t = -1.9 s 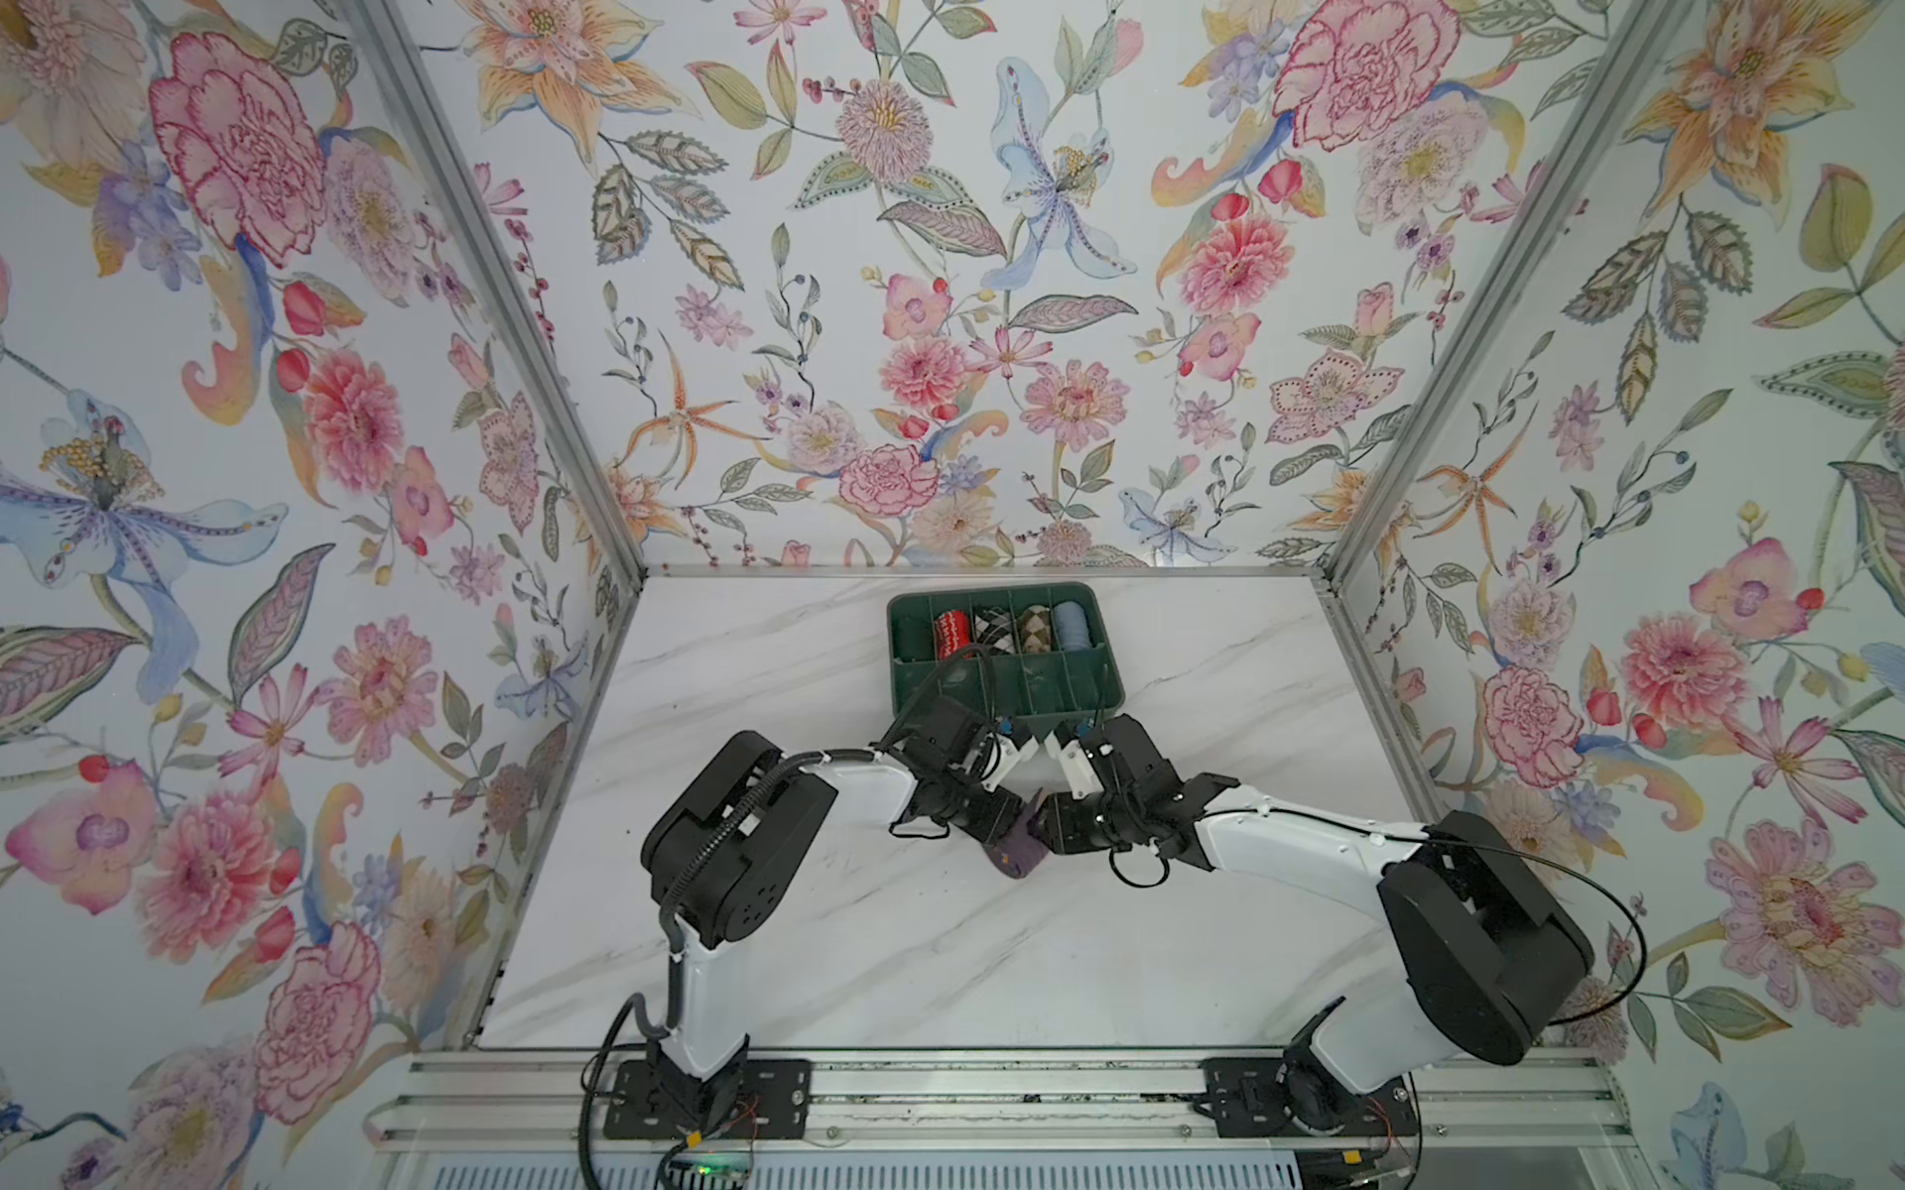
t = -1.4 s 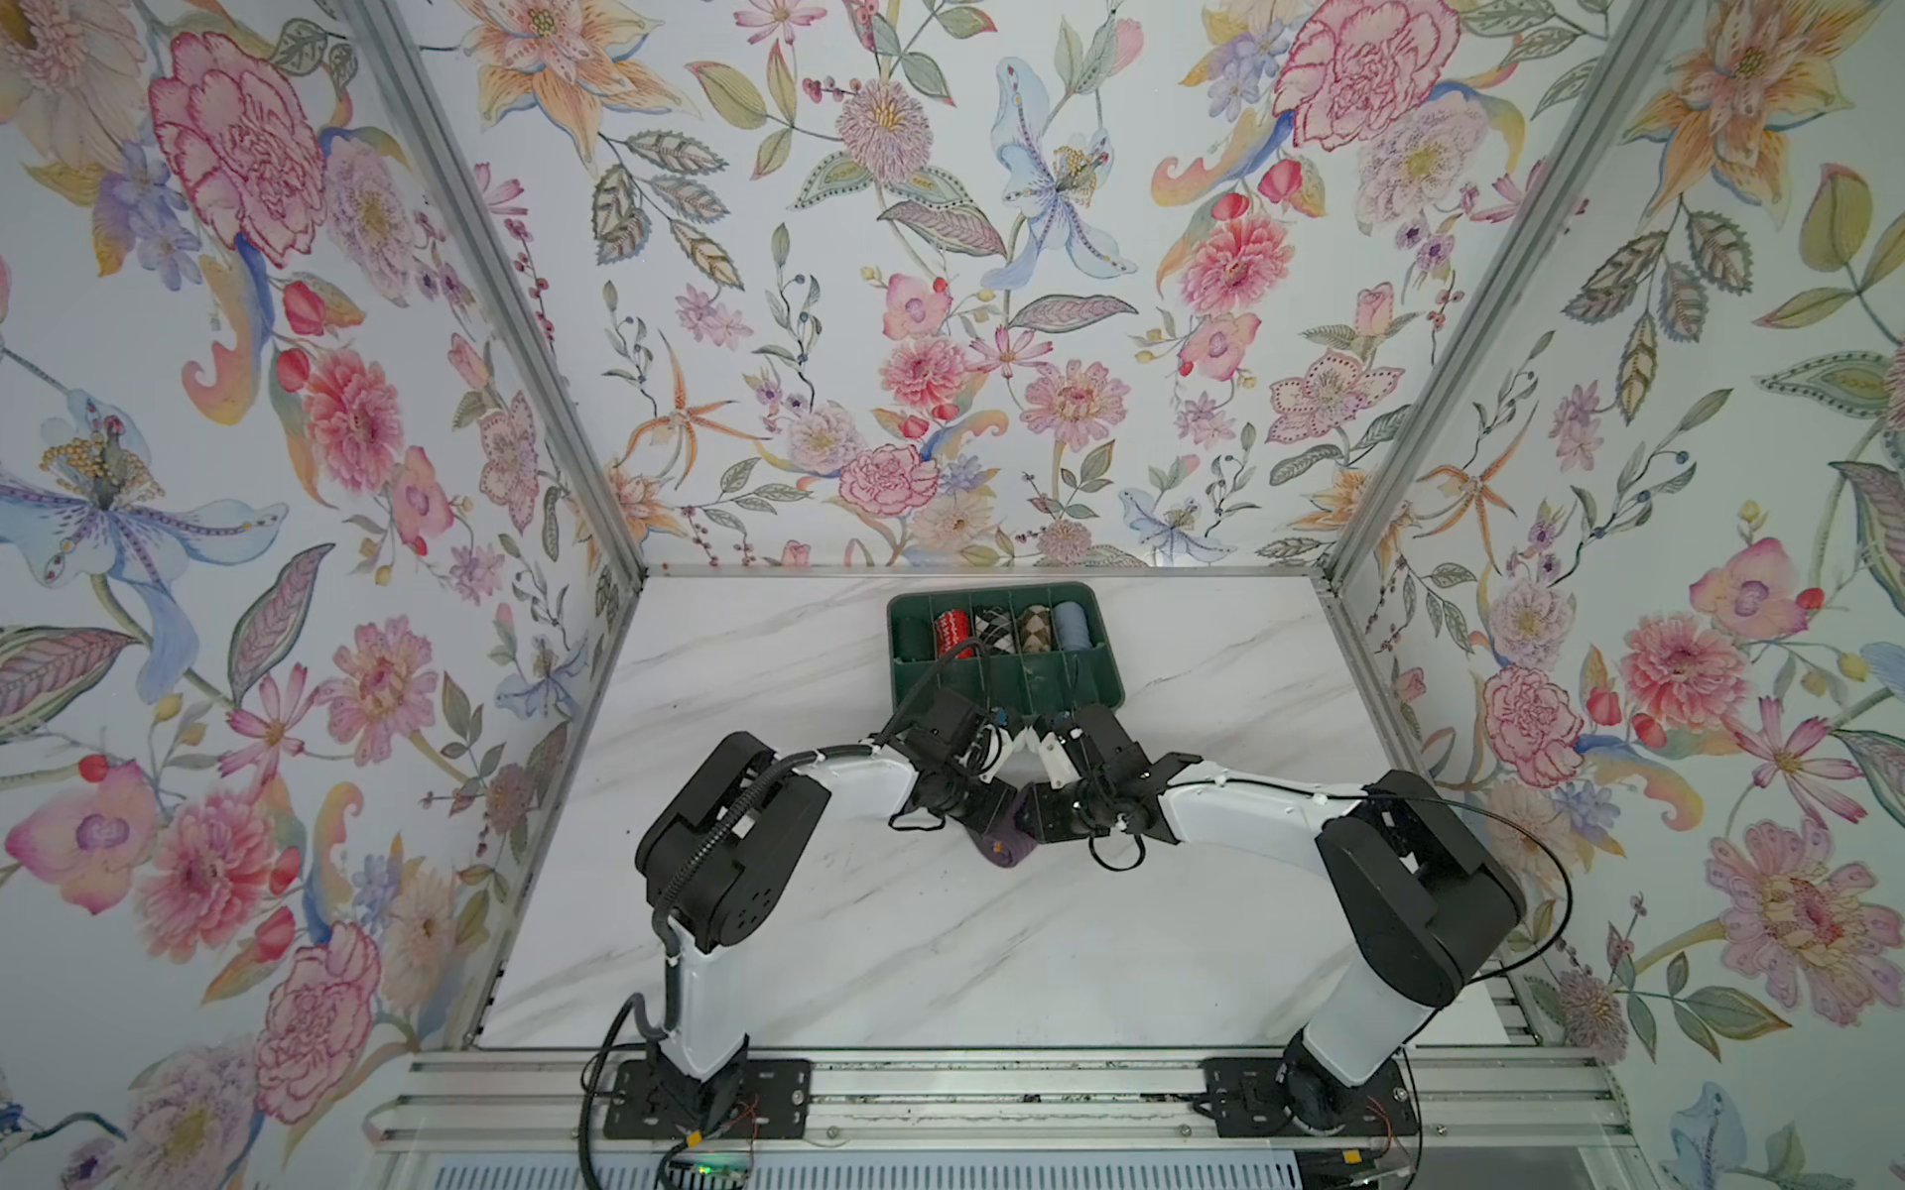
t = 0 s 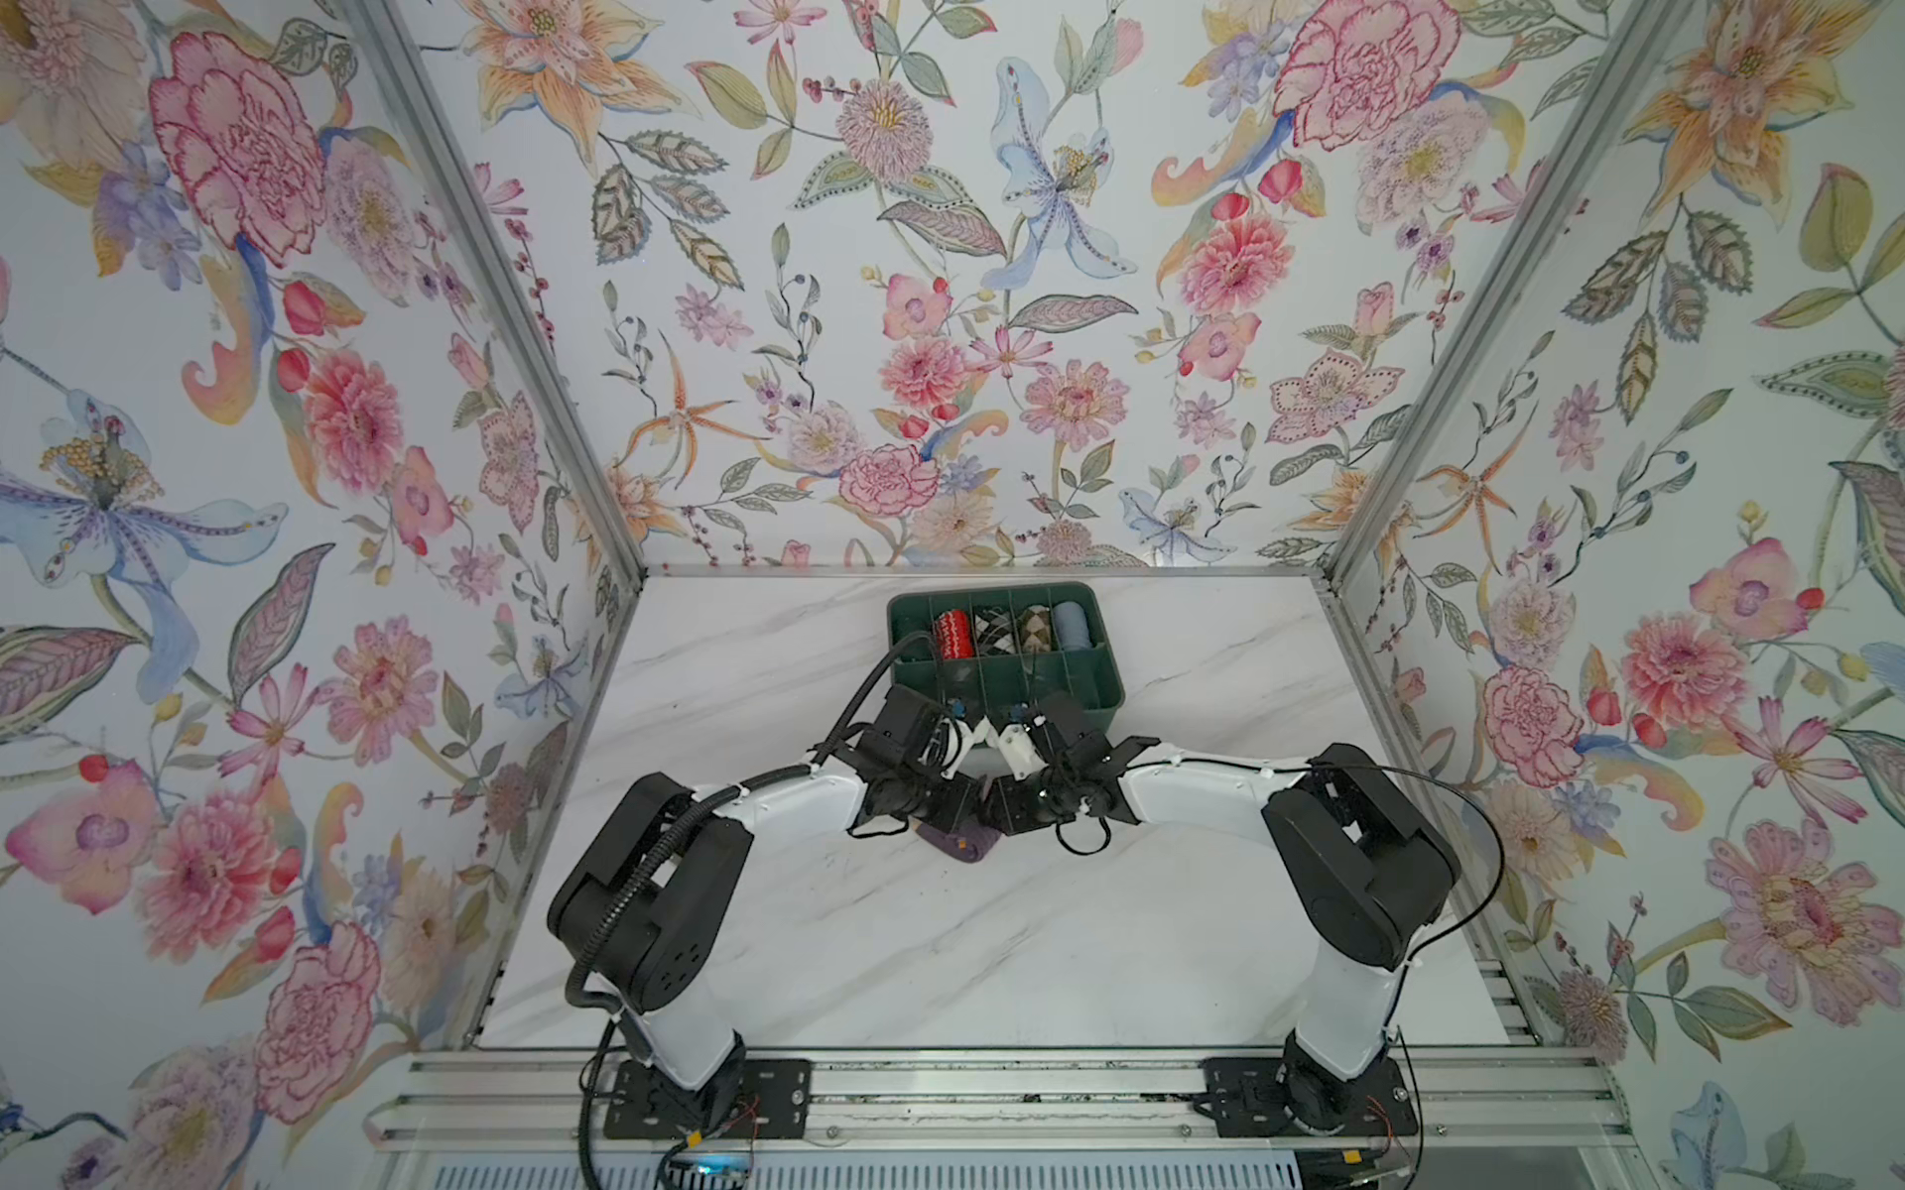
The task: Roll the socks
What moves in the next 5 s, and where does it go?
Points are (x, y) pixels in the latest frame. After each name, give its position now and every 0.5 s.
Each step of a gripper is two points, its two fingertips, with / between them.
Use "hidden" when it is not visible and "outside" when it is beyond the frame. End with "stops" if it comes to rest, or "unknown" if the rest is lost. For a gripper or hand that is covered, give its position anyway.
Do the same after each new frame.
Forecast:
purple sock: (964, 821) (970, 824) (976, 820) (978, 816) (972, 813) (964, 812) (960, 812) (958, 812) (968, 817) (999, 832) (1013, 841)
robot's left gripper: (978, 805)/(979, 806) (980, 827)/(981, 828) (981, 829)/(982, 829) (973, 824)/(974, 824) (967, 823)/(968, 823) (959, 825)/(959, 825) (957, 826)/(958, 826) (957, 826)/(958, 826) (969, 829)/(969, 829) (1009, 843)/(1010, 843) (1017, 851)/(1017, 851)
robot's right gripper: (980, 820)/(990, 818) (983, 825)/(995, 822) (1012, 847)/(1030, 846) (1007, 839)/(1023, 844) (991, 837)/(1006, 844) (975, 837)/(989, 845) (969, 830)/(982, 838) (971, 820)/(980, 825) (981, 821)/(982, 821) (1021, 831)/(1022, 831) (1025, 833)/(1027, 833)

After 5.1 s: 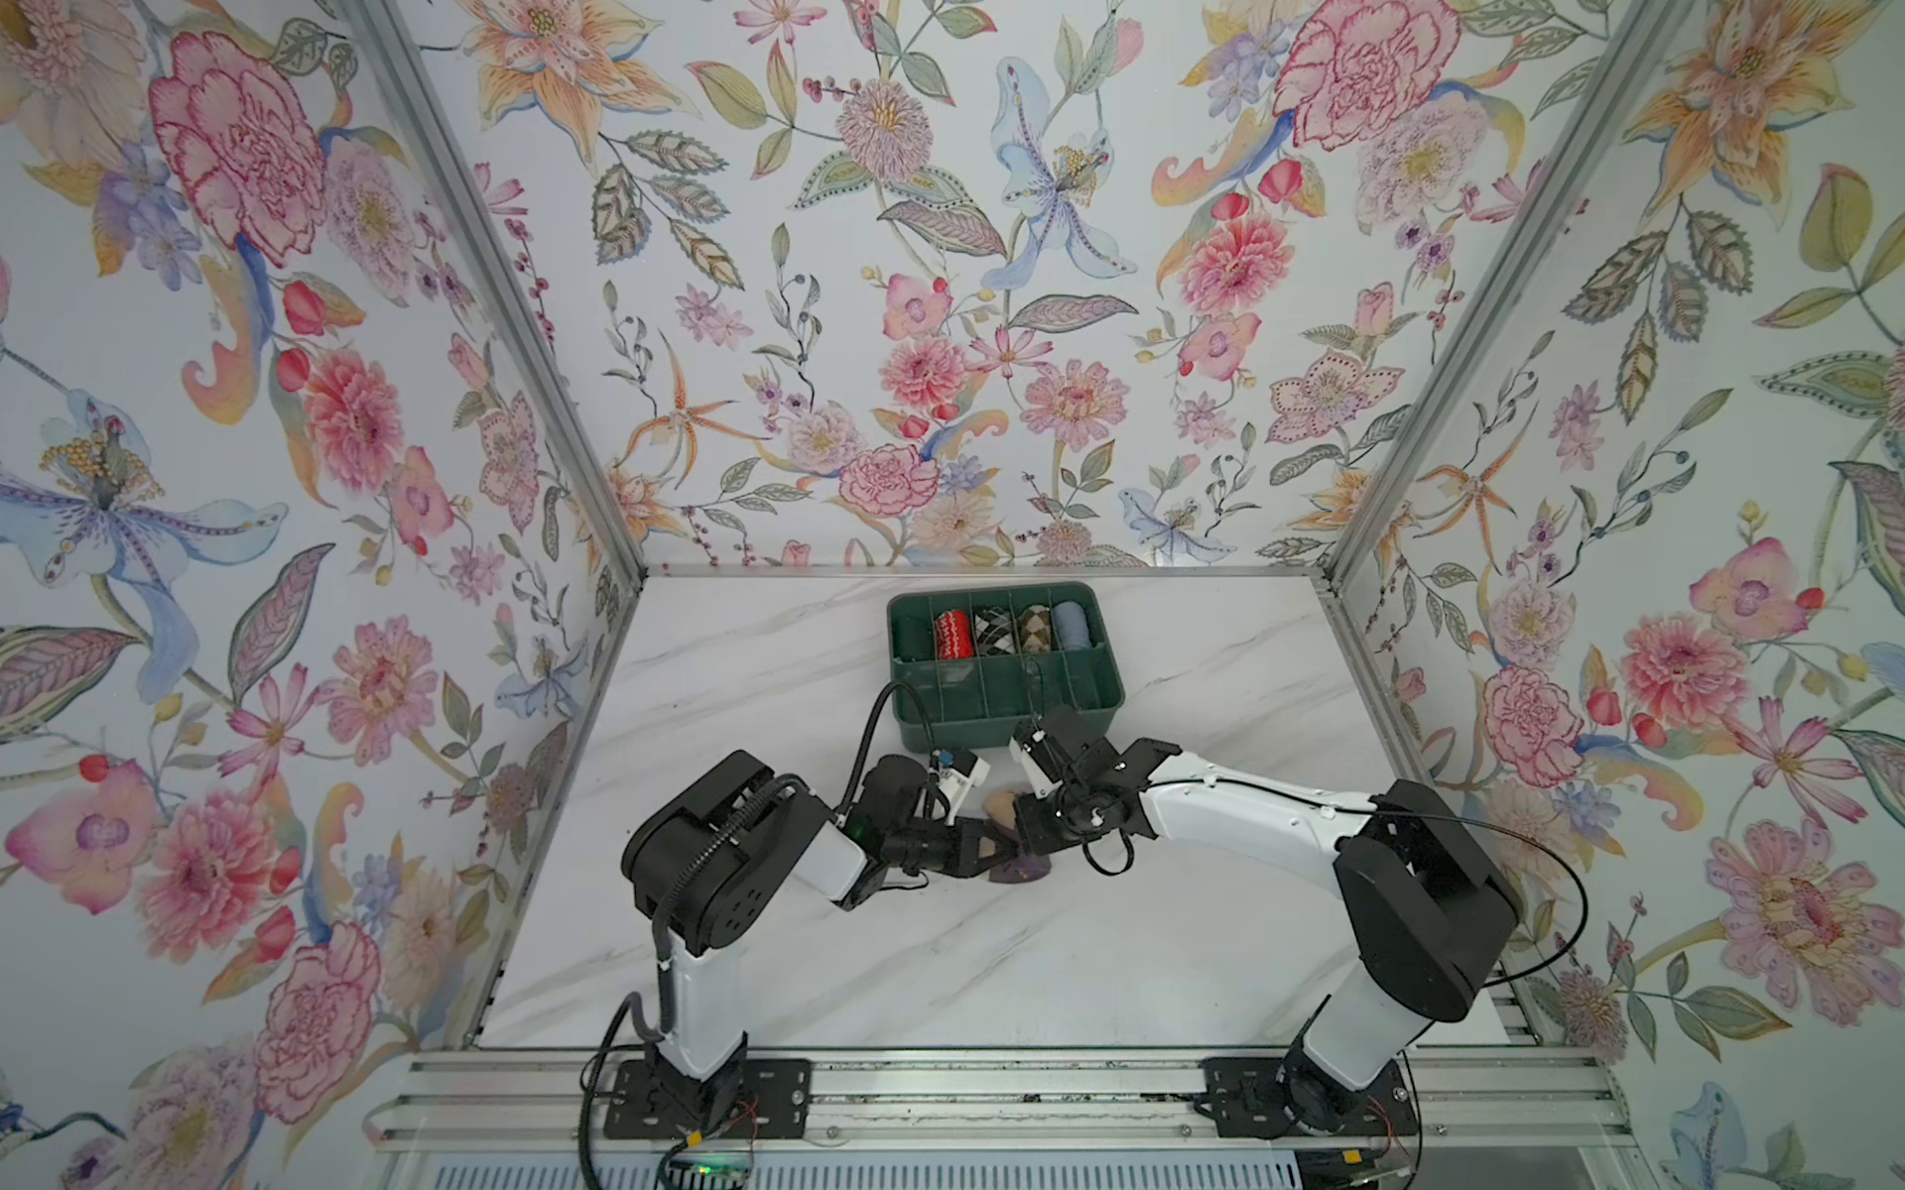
robot's left gripper: (1017, 851)/(1018, 851) (1020, 848)/(1021, 848) (1021, 843)/(1022, 843) (1021, 842)/(1022, 842) (1012, 840)/(1013, 841) (1009, 840)/(1010, 841) (1005, 838)/(1006, 838) (1005, 831)/(1006, 831) (1002, 831)/(1004, 831) (967, 835)/(969, 836) (981, 807)/(982, 807)
robot's right gripper: (1025, 832)/(1027, 832) (1012, 832)/(1039, 826) (1052, 819)/(1080, 820) (1057, 840)/(1076, 840) (1040, 835)/(1059, 833) (1019, 826)/(1040, 826) (999, 824)/(1020, 827) stops

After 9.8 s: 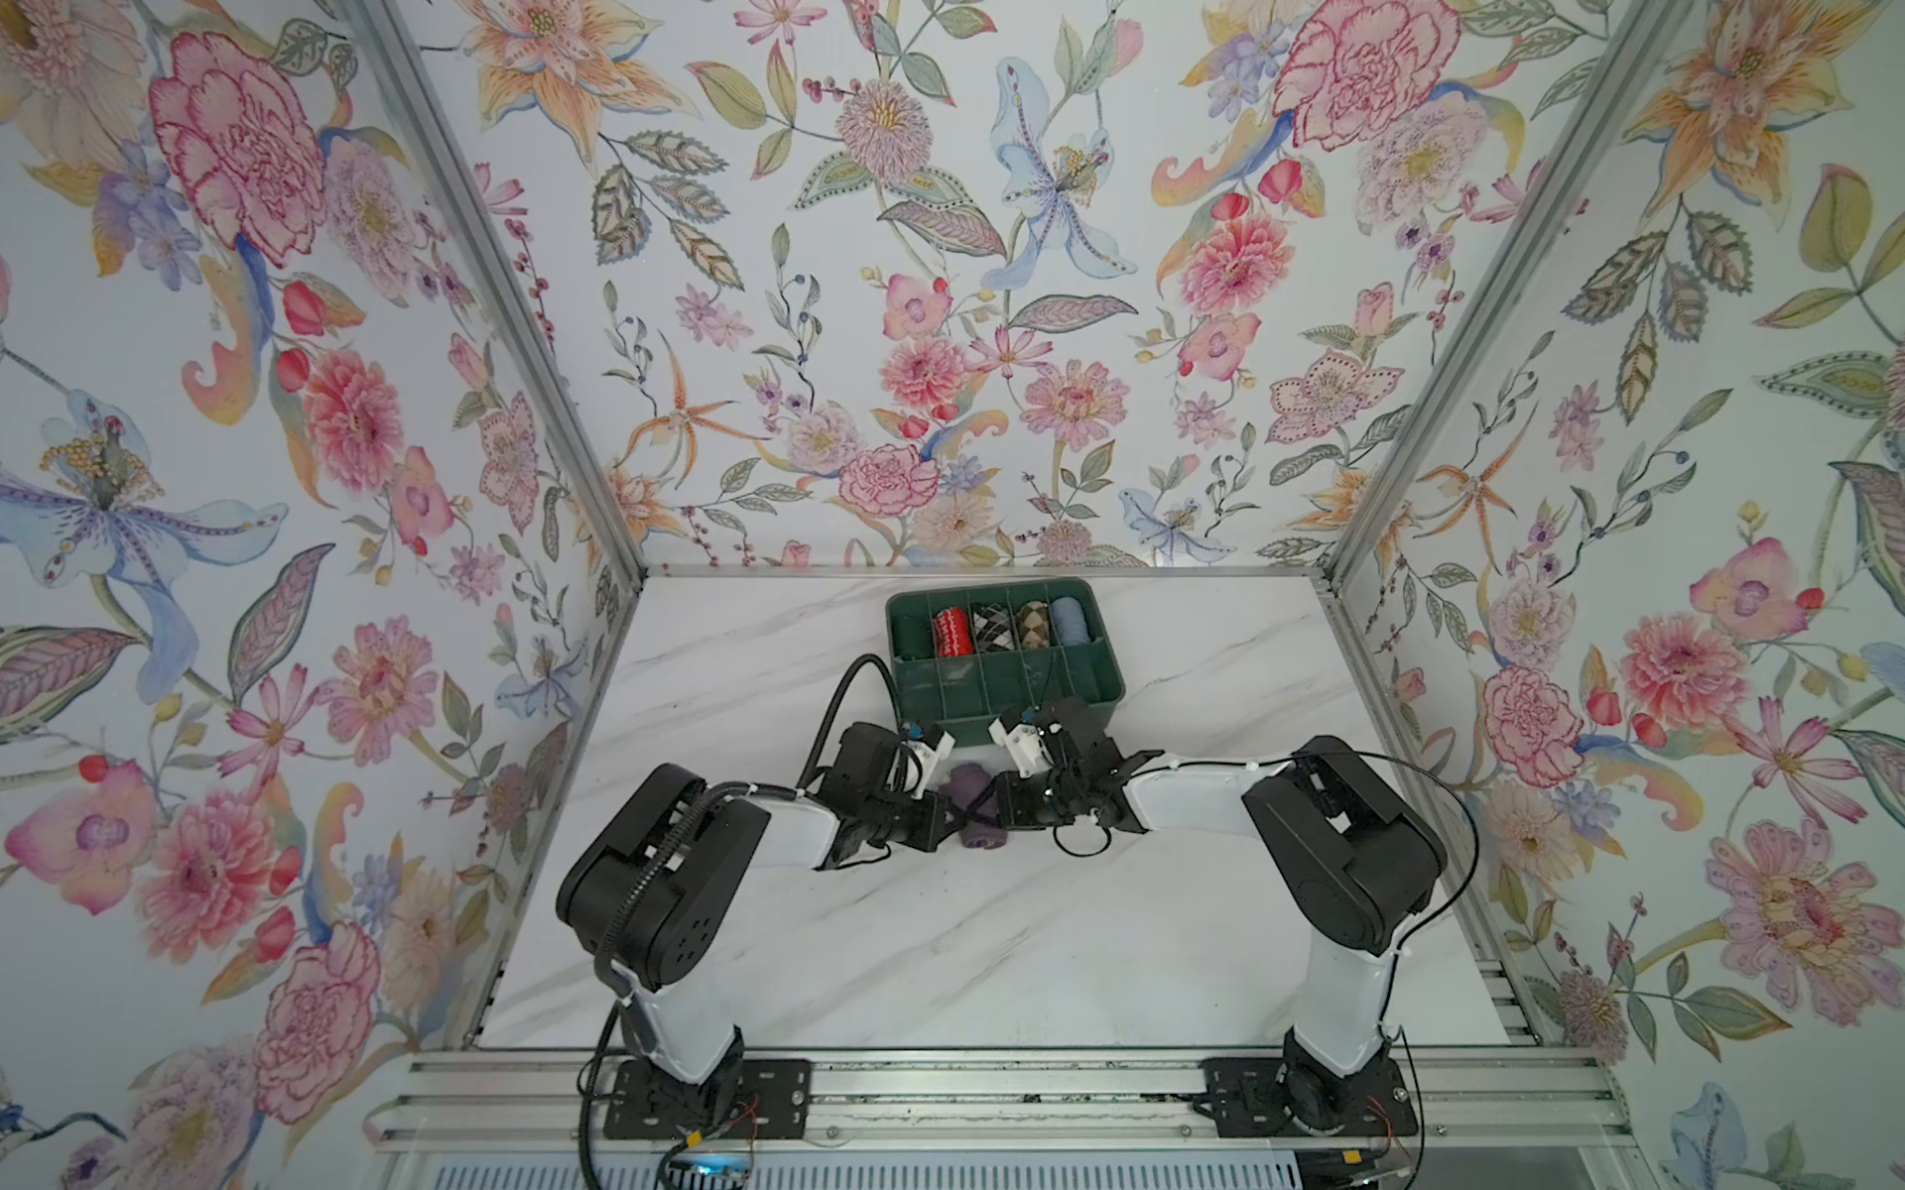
purple sock: (976, 803) (981, 823) (1033, 725) (1095, 598) (1083, 640) (1086, 666) (1090, 670) (1093, 673) (1097, 678) stops
robot's left gripper: (967, 819)/(968, 819) (964, 785)/(965, 785) (926, 747)/(927, 747) (897, 707)/(898, 707) (894, 710)/(895, 710) (896, 713)/(897, 713) (899, 717)/(900, 717) stops
robot's right gripper: (969, 814)/(981, 814) (977, 833)/(989, 832) (1008, 818)/(1020, 817) (1090, 606)/(1102, 606) (1079, 642)/(1090, 645) (1079, 670)/(1090, 673) (1084, 674)/(1095, 677) (1083, 679)/(1096, 679) (1087, 683)/(1101, 682) (1097, 701)/(1110, 699) (1091, 698)/(1118, 691)

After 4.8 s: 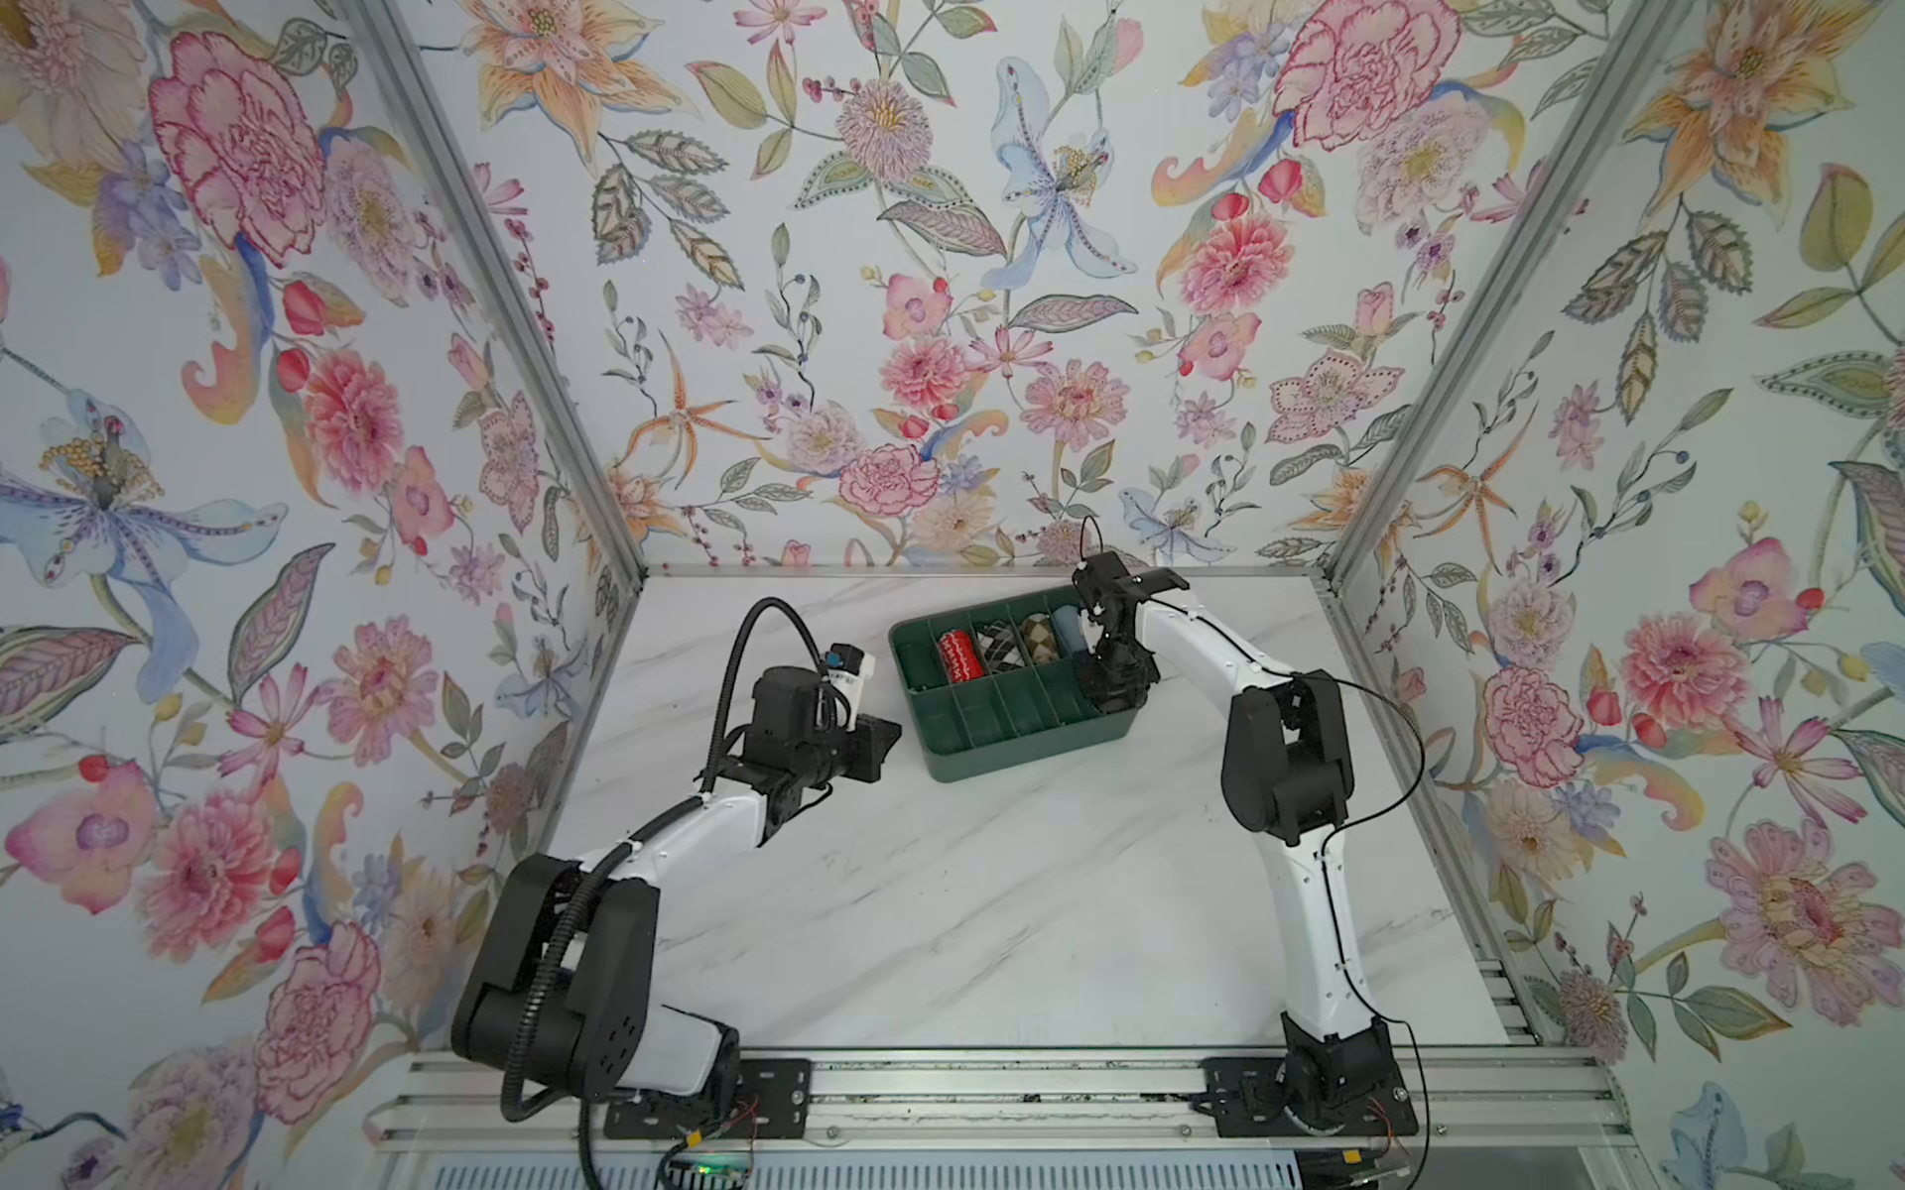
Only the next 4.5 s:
robot's left gripper: (892, 728)/(899, 729) (888, 727)/(897, 728) (871, 721)/(881, 723) (832, 715)/(853, 719) (708, 713)/(789, 709) (694, 747)/(773, 745) stops
robot's right gripper: (1092, 701)/(1115, 696) (1085, 692)/(1120, 682) (1088, 668)/(1134, 661) (1157, 693)/(1212, 692) (1239, 730)/(1298, 741) (1263, 732)/(1322, 746) (1253, 735)/(1313, 746) (1221, 723)/(1295, 728) stops

